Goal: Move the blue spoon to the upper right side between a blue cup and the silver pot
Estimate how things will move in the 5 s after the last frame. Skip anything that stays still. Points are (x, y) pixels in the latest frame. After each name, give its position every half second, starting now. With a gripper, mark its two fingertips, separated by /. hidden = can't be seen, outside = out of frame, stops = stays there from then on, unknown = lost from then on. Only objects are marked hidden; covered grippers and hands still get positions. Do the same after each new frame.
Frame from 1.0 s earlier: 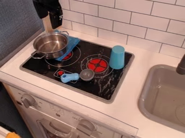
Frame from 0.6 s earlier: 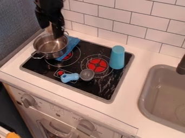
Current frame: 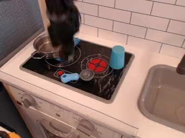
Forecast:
blue-handled spoon: (78, 76) (78, 76) (78, 76) (77, 76) (75, 73) (74, 68) (69, 64) (82, 43) (89, 43) (91, 50) (92, 53)
black robot gripper: (56, 47)/(68, 61) (71, 73)/(72, 88) (77, 73)/(76, 88) (79, 74)/(78, 86) (80, 72)/(79, 82) (78, 68)/(79, 78) (74, 63)/(76, 73) (85, 43)/(91, 49) (91, 45)/(97, 50) (91, 48)/(97, 55) (88, 44)/(97, 55)

